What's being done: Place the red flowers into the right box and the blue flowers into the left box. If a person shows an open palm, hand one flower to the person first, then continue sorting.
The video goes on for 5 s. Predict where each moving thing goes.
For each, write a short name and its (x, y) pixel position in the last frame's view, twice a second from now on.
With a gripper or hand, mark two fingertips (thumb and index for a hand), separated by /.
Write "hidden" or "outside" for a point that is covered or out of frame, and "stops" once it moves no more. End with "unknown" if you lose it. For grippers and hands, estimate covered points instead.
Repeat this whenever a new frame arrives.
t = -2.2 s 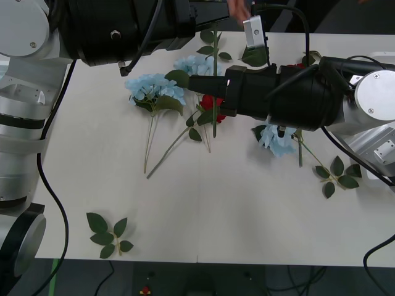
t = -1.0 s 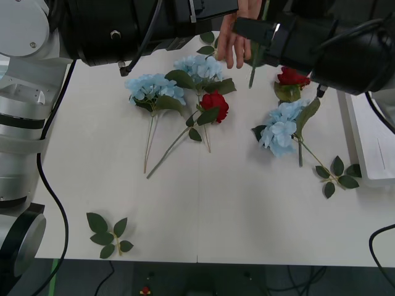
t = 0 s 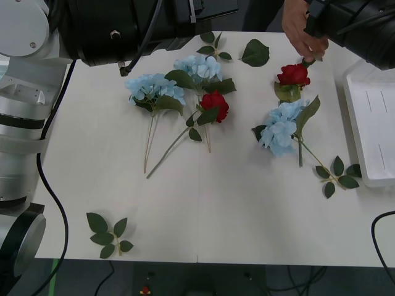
red rose: (294, 102) (294, 102) (294, 102) (294, 102) (294, 102) (294, 102) (294, 102) (294, 102) (295, 102) (297, 101) (301, 87)
blue hydrangea: (291, 131) (291, 131) (291, 131) (291, 131) (291, 131) (291, 131) (291, 131) (290, 135) (286, 140) (286, 140) (286, 135)
left gripper: (238, 4)/(212, 23) (238, 4)/(212, 23) (218, 15)/(194, 34) (193, 29)/(172, 46) (157, 19)/(134, 45) (162, 41)/(127, 69) (157, 77)/(122, 100) (154, 100)/(119, 116) (160, 117)/(125, 128) (163, 127)/(129, 135) (162, 127)/(135, 132)
right gripper: (304, 0)/(307, 2) (296, 0)/(302, 2) (291, 15)/(300, 18) (286, 33)/(300, 37) (297, 68)/(307, 62) (303, 84)/(311, 71) (302, 87)/(312, 73) (288, 98)/(304, 86) (281, 106)/(301, 101) (291, 104)/(295, 103) (297, 91)/(301, 90)
human hand: (325, 47)/(320, 57) (320, 40)/(316, 50) outside outside outside outside outside outside outside outside outside

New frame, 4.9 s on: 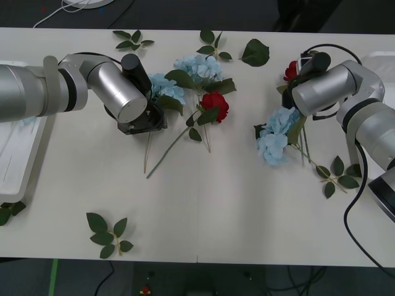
red rose: (299, 97) (307, 50) (323, 22) (337, 52) (336, 115) (333, 127) (333, 128) (333, 127) (329, 126) (326, 124) (322, 96)
blue hydrangea: (286, 139) (287, 117) (293, 119) (296, 122) (294, 123) (294, 124) stops
blue hydrangea: (154, 106) (152, 106) (142, 104) (128, 92) (103, 57) (37, 18) hidden hidden hidden hidden hidden
left gripper: (165, 126)/(133, 133) (150, 127)/(142, 129) (142, 127)/(138, 128) (130, 117)/(127, 118) (108, 86)/(104, 88) outside outside outside outside outside outside
right gripper: (296, 101)/(299, 99) (304, 55)/(308, 54) (321, 30)/(324, 27) (347, 30)/(349, 39) (358, 45)/(366, 62) (337, 90)/(350, 90) (326, 122)/(339, 112) (319, 121)/(336, 116) (320, 121)/(332, 117) (321, 121)/(328, 118) (320, 95)/(323, 93)
human hand: outside outside outside outside (245, 1)/(252, 4) (247, 1)/(255, 5) (247, 1)/(256, 5) (244, 3)/(253, 12) (233, 17)/(243, 38) (222, 30)/(234, 65) (214, 35)/(225, 78)

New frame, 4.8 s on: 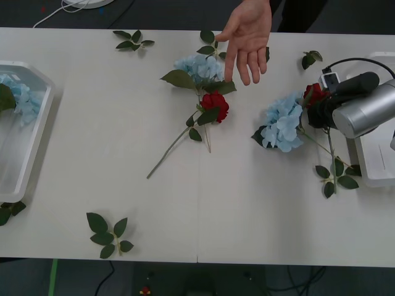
red rose: (324, 123) (328, 53) (321, 17) (306, 9) (298, 7) hidden hidden hidden hidden hidden hidden
left gripper: outside outside outside outside outside outside outside outside (31, 32)/(25, 18) (66, 19)/(57, 10) (112, 37)/(103, 25)
right gripper: (322, 121)/(325, 119) (325, 47)/(329, 45) (321, 8)/(325, 6) (313, 1)/(318, 0) (310, 0)/(319, 0) (314, 19)/(326, 17) (329, 67)/(347, 59) (341, 132)/(358, 120) (312, 150)/(328, 135) (292, 149)/(308, 129) (294, 139)/(299, 132)
human hand: (216, 38)/(228, 81) (213, 29)/(223, 71) (266, 20)/(265, 49) (317, 11)/(307, 26) (312, 6)/(305, 19) outside outside outside outside outside outside

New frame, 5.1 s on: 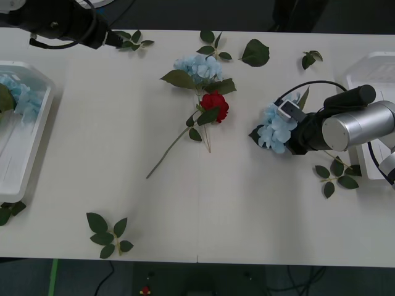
blue hydrangea: (289, 128) (301, 115) (300, 90) (277, 53) (268, 27) (282, 8) (289, 3) hidden hidden hidden hidden
green leaf sprig: (338, 176) (335, 181) stops
left gripper: (122, 42)/(112, 30) (147, 89)/(137, 73) (163, 126)/(152, 106) (166, 138)/(154, 117) (165, 124)/(152, 105) (168, 94)/(152, 83) (178, 80)/(158, 75) (178, 82)/(158, 76) (178, 82)/(158, 76) (175, 90)/(156, 82) (163, 104)/(148, 91)
right gripper: (296, 137)/(298, 133) (305, 123)/(307, 120) (304, 99)/(306, 96) (284, 64)/(286, 62) (270, 37)/(273, 34) (280, 13)/(282, 10) (287, 2)/(289, 0) outside outside (288, 7)/(296, 0) (299, 39)/(323, 2)
human hand: outside outside outside outside (190, 2)/(191, 36) (240, 11)/(234, 42) (296, 19)/(282, 36) (299, 15)/(297, 31) outside outside outside

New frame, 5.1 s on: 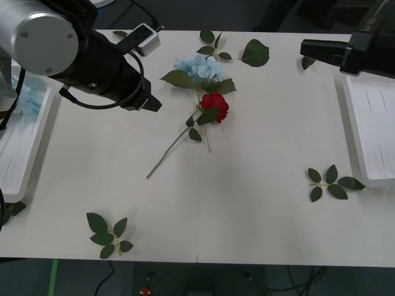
red rose: (197, 124) (197, 124) (197, 124) (197, 124) (197, 124) (197, 124) (195, 124) (172, 91) (142, 48) (113, 6) (185, 6)
left gripper: (160, 107)/(146, 92) (157, 131)/(146, 110) (169, 141)/(157, 120) (196, 144)/(176, 125) (196, 146)/(177, 127) (192, 142)/(179, 128) (186, 135)/(182, 130) outside outside outside (222, 1)/(219, 4)
right gripper: (301, 47)/(330, 3) (319, 111)/(341, 58) (317, 129)/(338, 73) (317, 129)/(338, 73) (317, 129)/(338, 73) (317, 129)/(338, 73) (317, 129)/(338, 73) (317, 129)/(338, 73) (317, 129)/(338, 73) (317, 129)/(338, 73) (315, 136)/(335, 83)

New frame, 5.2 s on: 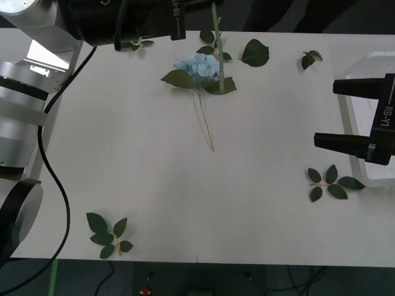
red rose: (214, 6) (247, 15) (259, 22) (259, 24) (259, 26) (259, 28) (259, 28) (258, 28) (256, 27) (293, 26) (340, 25)
left gripper: (222, 1)/(219, 4) (259, 7)/(256, 10) (270, 17)/(267, 20) (270, 20)/(267, 22) (270, 22)/(267, 25) (270, 25)/(267, 27) (270, 24)/(267, 27) (272, 23)/(265, 29) (278, 19)/(260, 34) stops
right gripper: (315, 139)/(334, 87) (320, 134)/(334, 100) (333, 99)/(343, 94) (301, 93)/(315, 91) (269, 87)/(288, 87) (245, 82)/(264, 84) (249, 82)/(252, 84) (248, 82)/(252, 84) (247, 81)/(250, 83) (280, 80)/(283, 82) (321, 80)/(324, 82)

